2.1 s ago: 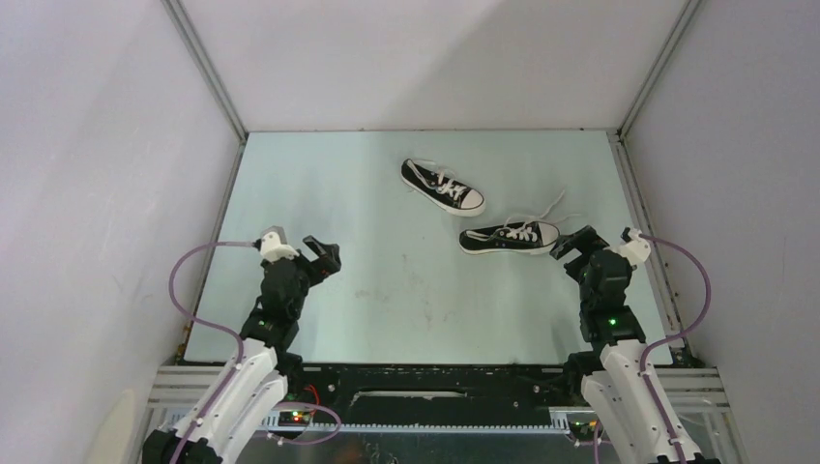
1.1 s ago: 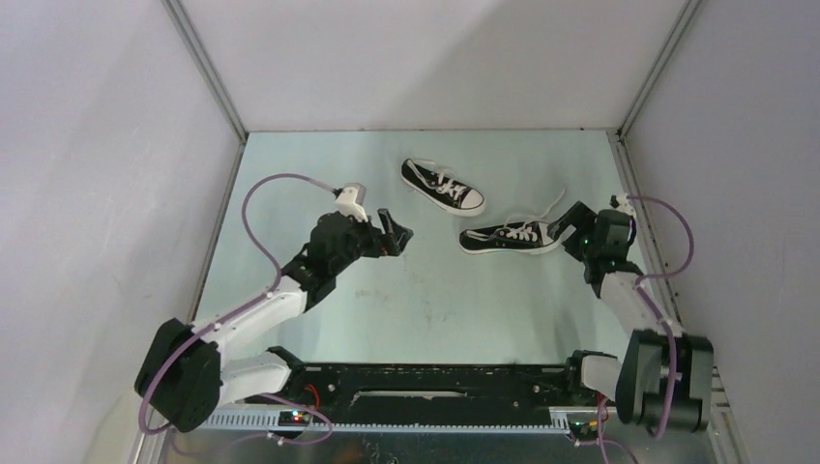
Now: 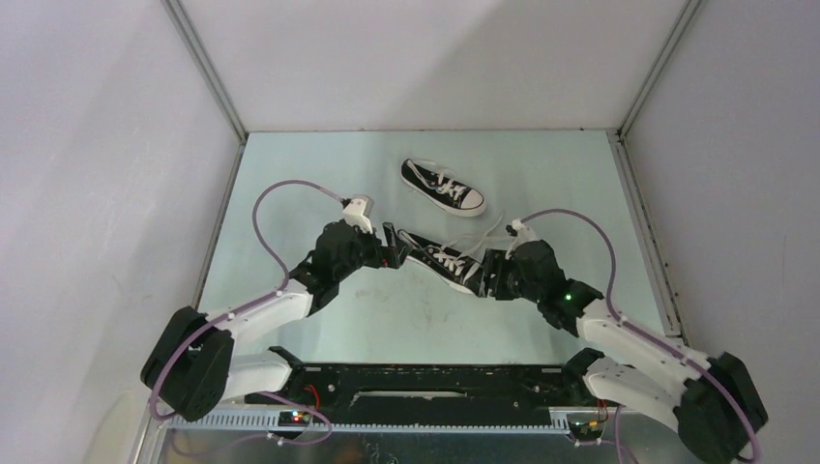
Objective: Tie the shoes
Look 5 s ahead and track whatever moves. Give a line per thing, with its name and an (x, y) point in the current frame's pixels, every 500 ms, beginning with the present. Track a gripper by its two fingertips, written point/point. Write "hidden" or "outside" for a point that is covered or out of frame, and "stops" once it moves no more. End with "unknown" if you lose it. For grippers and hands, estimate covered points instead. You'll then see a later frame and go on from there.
black and white sneaker: (443, 261) (443, 261) (422, 269) stops
robot's left gripper: (381, 241)/(410, 245) (379, 247)/(402, 249) (379, 252)/(399, 251) (382, 251)/(402, 251) (386, 248)/(406, 250) (380, 249)/(401, 250) (378, 247)/(399, 248) (374, 241)/(396, 246) (380, 245)/(401, 249) (368, 246)/(390, 244) (353, 248)/(379, 245)
robot's right gripper: (467, 281)/(487, 282) (485, 254)/(501, 257) (433, 286)/(445, 283) (453, 255)/(474, 252) (456, 261)/(477, 263) (450, 263)/(465, 266) (457, 257)/(457, 257) (407, 218)/(407, 218) (366, 222)/(388, 218) (449, 239)/(478, 238) (458, 246)/(486, 260)

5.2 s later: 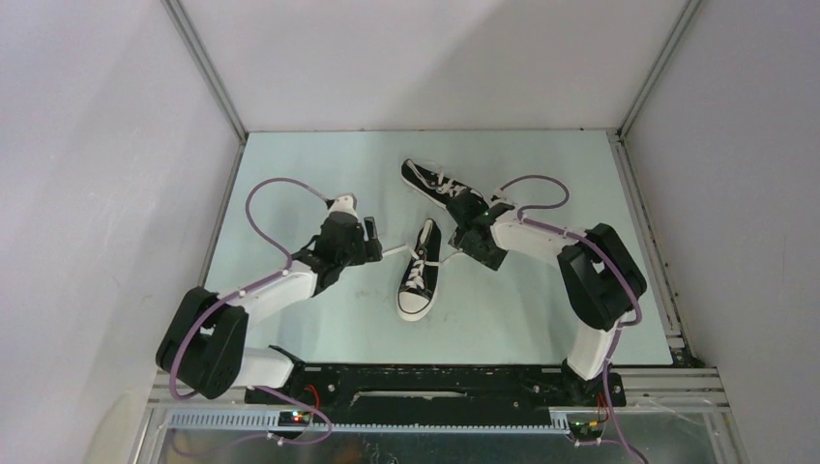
black and white sneaker: (419, 270) (419, 270) (419, 270) (420, 270) (422, 270) (434, 268) (442, 268) stops
robot's left gripper: (352, 249)/(379, 246) (355, 252)/(381, 249) (363, 251)/(389, 250) (379, 277)/(403, 279) (399, 298)/(419, 301) (415, 296)/(433, 297) (397, 268)/(424, 272) (377, 248)/(399, 258) (393, 254)/(403, 260) (391, 266)/(391, 266) (391, 265)/(391, 265)
robot's right gripper: (461, 248)/(488, 263) (470, 245)/(484, 253) (495, 246)/(495, 246) (496, 215)/(496, 215) (491, 217)/(491, 217) (512, 206)/(512, 206) (517, 218)/(517, 218) (513, 222)/(513, 222) (512, 222)/(512, 222) (514, 224)/(514, 224) (506, 227)/(506, 227)

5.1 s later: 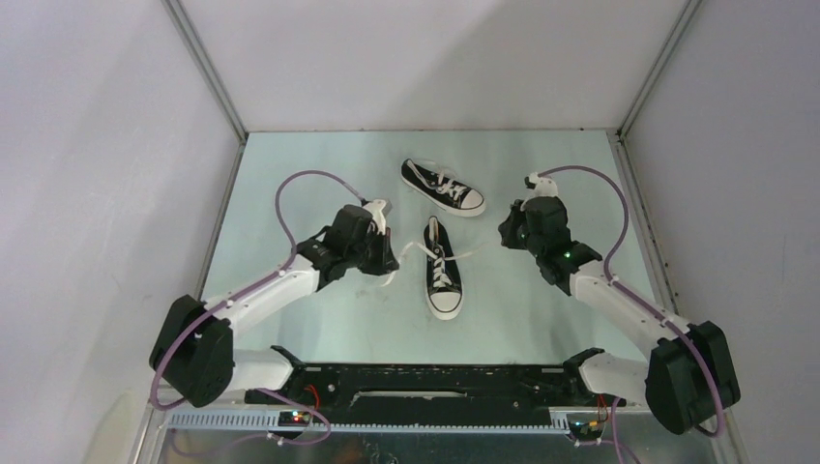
robot's left gripper: (398, 265)/(398, 265) (446, 268)/(446, 268) (478, 238)/(478, 238) (443, 248)/(461, 248) (422, 243)/(437, 247) (434, 246)/(445, 254) (434, 252)/(444, 260) (437, 250)/(440, 251) (429, 246)/(429, 246) stops
robot's right gripper: (501, 227)/(501, 227) (491, 220)/(491, 220) (492, 220)/(492, 220) (489, 220)/(489, 220) (488, 231)/(488, 231) (489, 229)/(489, 229) (495, 208)/(495, 208) (483, 194)/(483, 194) (465, 218)/(465, 218) (432, 249)/(432, 249) (434, 262)/(434, 262)

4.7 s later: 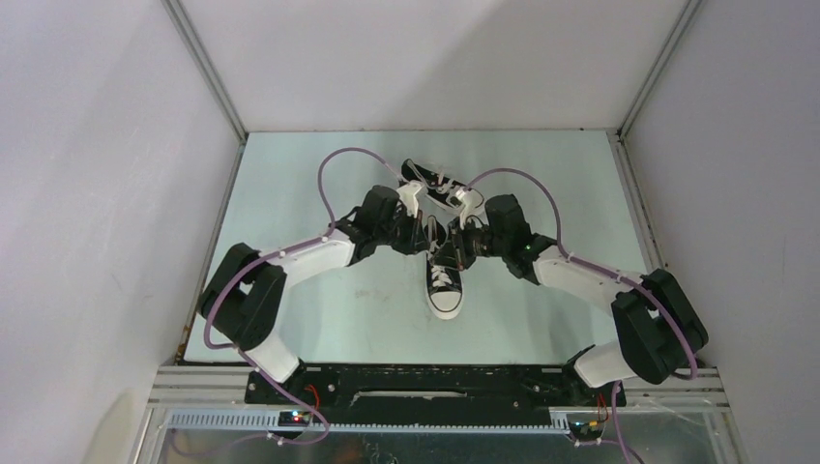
robot's right gripper: (431, 260)/(431, 260) (432, 261)/(432, 261) (430, 262)/(430, 262) (440, 257)/(440, 257) (447, 256)/(447, 256) (440, 253)/(456, 245) (436, 246)/(448, 239) (440, 254)/(443, 252) stops

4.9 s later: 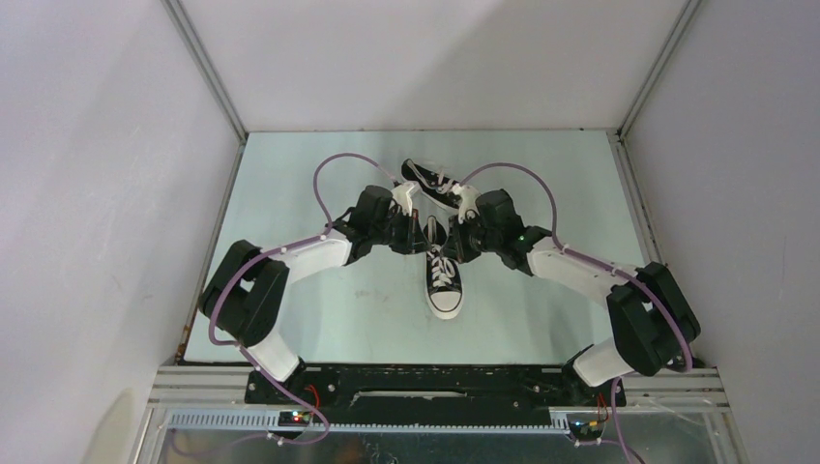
robot's left gripper: (430, 247)/(430, 247) (431, 246)/(431, 246) (432, 246)/(434, 247) (418, 242)/(429, 244) (416, 241)/(429, 239) (424, 242)/(435, 238) (435, 237)/(435, 237) (425, 237)/(425, 237) (403, 225)/(403, 225) (390, 224)/(390, 224) (384, 224)/(384, 224)
robot's right gripper: (442, 252)/(442, 252) (439, 261)/(439, 261) (435, 252)/(435, 252) (436, 249)/(436, 249) (432, 248)/(432, 248) (431, 248)/(431, 248) (431, 249)/(431, 249) (434, 248)/(441, 245) (458, 237)/(473, 234) (455, 251)/(466, 249) (451, 257)/(457, 256)

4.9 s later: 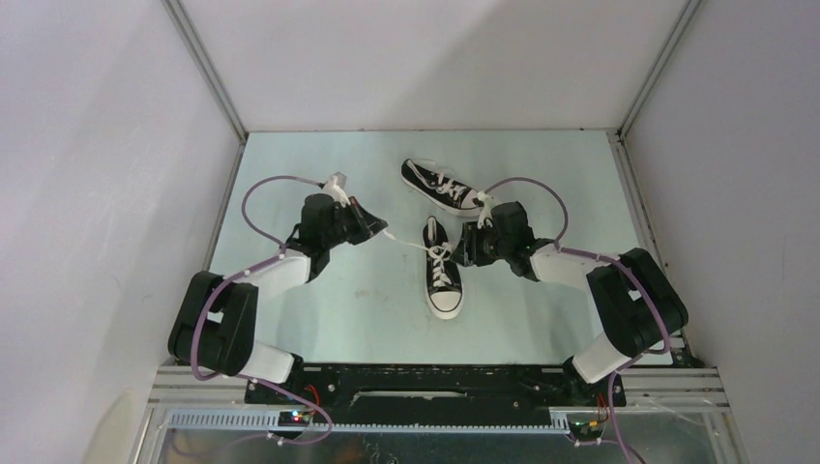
robot's left gripper: (385, 223)/(385, 223) (378, 220)/(378, 220) (350, 222)/(350, 222) (326, 228)/(326, 228) (309, 254)/(309, 254) (308, 241)/(326, 228) (375, 222)/(404, 230) (399, 243)/(419, 257) (414, 261)/(414, 261) (396, 248)/(396, 248) (395, 242)/(395, 242)
robot's right gripper: (451, 257)/(462, 255) (455, 255)/(455, 255) (513, 236)/(513, 236) (554, 247)/(554, 247) (565, 259)/(565, 259) (559, 250)/(565, 256) (499, 231)/(526, 236) (493, 230)/(519, 233) (519, 227)/(544, 236) (566, 234)/(589, 263) (568, 247)/(584, 270)

